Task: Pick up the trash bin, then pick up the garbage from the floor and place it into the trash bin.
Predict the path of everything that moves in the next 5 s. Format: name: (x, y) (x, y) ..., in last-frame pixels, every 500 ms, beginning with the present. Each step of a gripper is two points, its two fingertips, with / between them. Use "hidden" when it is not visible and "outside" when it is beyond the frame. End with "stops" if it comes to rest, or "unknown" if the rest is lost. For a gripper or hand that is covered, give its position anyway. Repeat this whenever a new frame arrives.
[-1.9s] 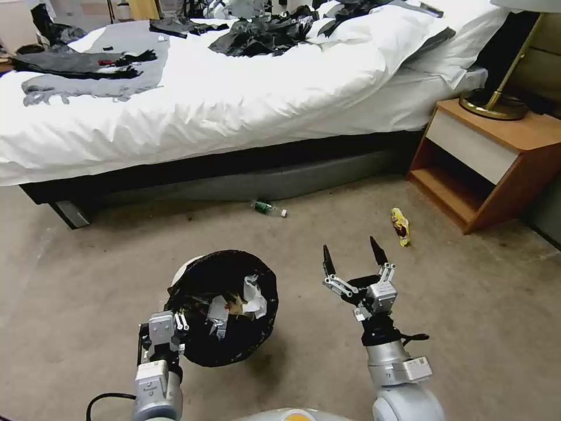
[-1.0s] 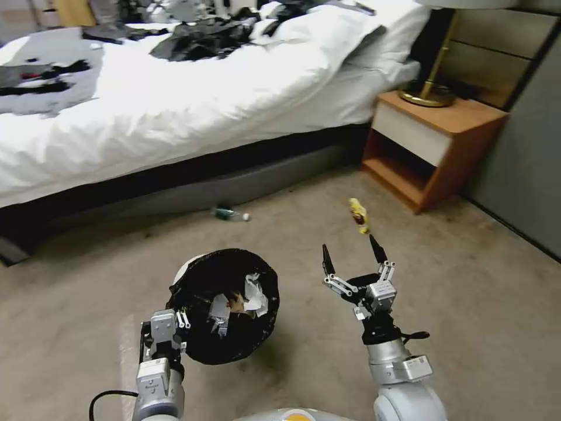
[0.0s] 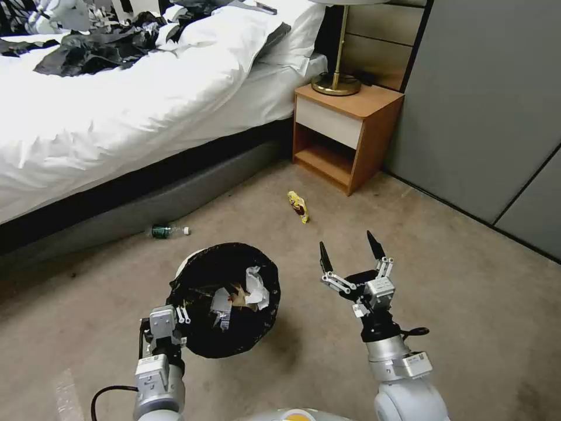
yellow snack wrapper: (299, 206) (298, 212) (297, 217) (296, 232) (297, 249) (297, 265) (298, 271) stops
plastic bottle with green label: (167, 232) (163, 239) (159, 246) (149, 264) (140, 285) (131, 306) (127, 314) stops
robot's right gripper: (367, 234)/(322, 245) (363, 236)/(318, 249) (363, 236)/(318, 250) (363, 236)/(318, 250) (363, 236)/(318, 250) (361, 235)/(316, 249) (360, 225)/(315, 240) (330, 226)/(293, 236) (321, 241)/(291, 247) (325, 256)/(297, 260) (327, 269)/(301, 273)

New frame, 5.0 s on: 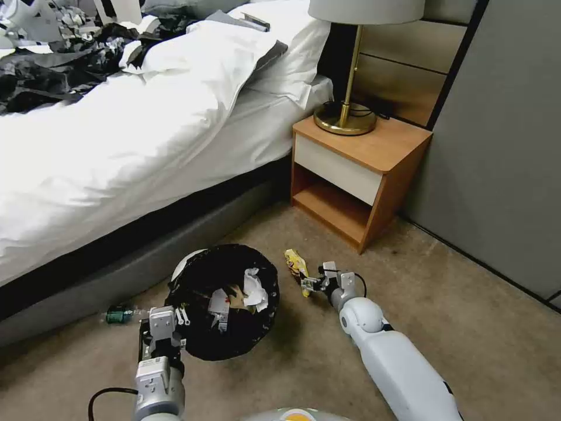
yellow snack wrapper: (298, 272) (298, 272) (300, 272) (302, 272) (307, 267) (299, 232) (227, 220) (211, 260) (219, 273) (219, 301) (217, 301)
robot's right gripper: (327, 269)/(301, 273) (328, 279)/(302, 284) (323, 280)/(307, 284) (316, 283)/(315, 283) (319, 279)/(319, 279) (309, 246)/(309, 246) (257, 242)/(256, 243) (241, 281)/(241, 281) (247, 292)/(246, 292) (252, 290)/(237, 309) (263, 284)/(235, 324)

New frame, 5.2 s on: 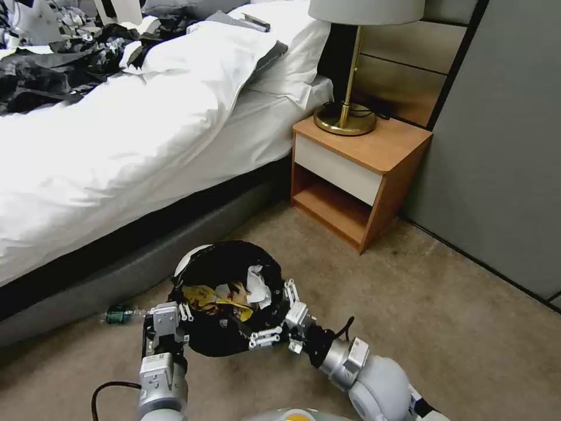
trash bin with black liner: (227, 298) (224, 306) (219, 307) (216, 301) (215, 298) stops
yellow snack wrapper: (216, 302) (214, 311) (208, 312) (206, 306) (205, 303) stops
plastic bottle with green label: (127, 315) (127, 315) (127, 315) (127, 315) hidden hidden hidden (282, 259) (287, 258) (287, 266) (288, 280)
robot's left gripper: (176, 285)/(177, 285) (174, 295)/(174, 295) (166, 295)/(167, 295) (165, 292)/(165, 292) (165, 288)/(165, 288) stops
robot's right gripper: (261, 275)/(231, 316) (301, 207)/(256, 237) (334, 227)/(290, 247) (341, 230)/(297, 248) (348, 227)/(304, 241) (344, 223)/(300, 236) (338, 225)/(295, 239) (337, 227)/(294, 242) (339, 224)/(297, 239) (336, 226)/(294, 242) (332, 226)/(290, 244)

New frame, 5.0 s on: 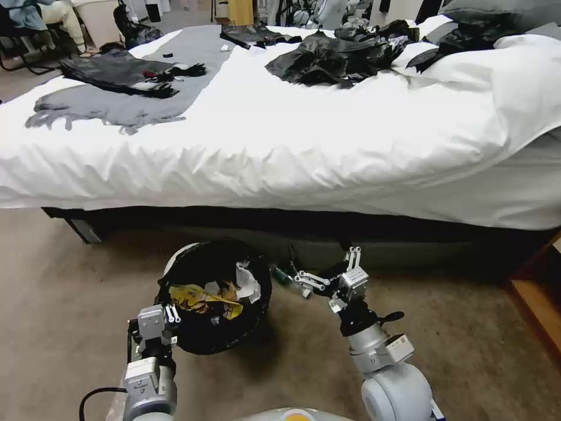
trash bin with black liner: (216, 296) (214, 296) (212, 296) (212, 296) (212, 297) (213, 300) (212, 303) stops
robot's right gripper: (332, 226)/(290, 244) (329, 227)/(286, 247) (321, 248)/(284, 267) (318, 269)/(287, 285) (318, 270)/(291, 278) (322, 267)/(296, 273) (320, 272)/(295, 280) (315, 275)/(291, 286) (312, 274)/(290, 285) (308, 279)/(293, 287) (304, 283)/(297, 286)

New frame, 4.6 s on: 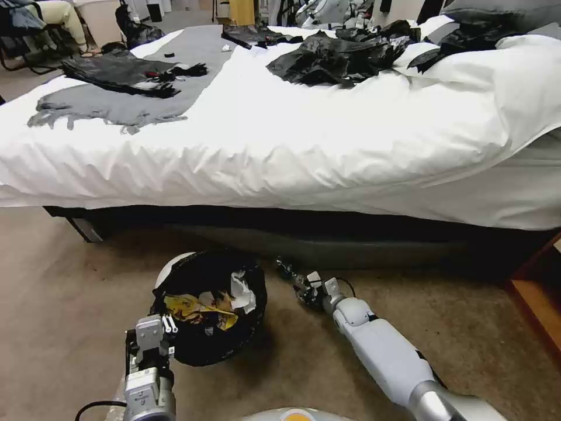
plastic bottle with green label: (291, 275) (292, 274) (292, 270) (282, 257) (272, 244) (244, 246) (220, 259) (227, 274) (241, 287) (250, 298) (253, 308)
robot's left gripper: (158, 297)/(158, 297) (158, 296)/(158, 296) (159, 294)/(159, 294) (160, 293)/(160, 293) (162, 292)/(162, 292) (166, 293)/(167, 293) stops
robot's right gripper: (307, 280)/(295, 287) (304, 282)/(298, 286) (306, 279)/(300, 283) (295, 269)/(287, 273) (284, 258)/(276, 263) (260, 256)/(252, 265) (231, 272)/(222, 282) (236, 279)/(221, 295) (247, 276)/(220, 309) (243, 269)/(214, 308) (253, 218)/(216, 258)

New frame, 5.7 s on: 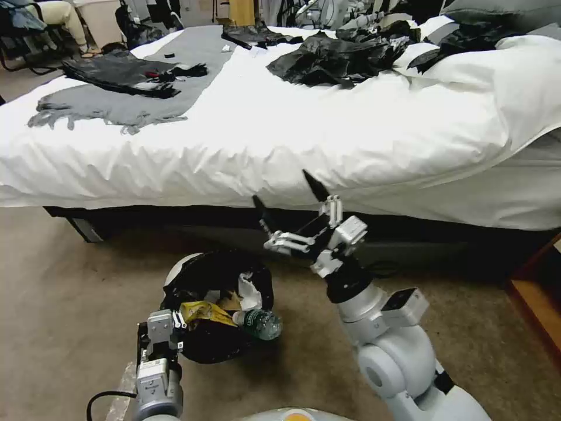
yellow snack wrapper: (210, 314) (213, 313) (215, 311) (217, 311) (220, 312) (220, 312) (218, 310) (217, 309) stops
plastic bottle with green label: (258, 323) (245, 329) (233, 336) (223, 342) (223, 346) (221, 346) (219, 344) stops
robot's right gripper: (308, 172)/(261, 197) (342, 193)/(295, 213) (348, 222)/(303, 240) (347, 223)/(303, 241) stops

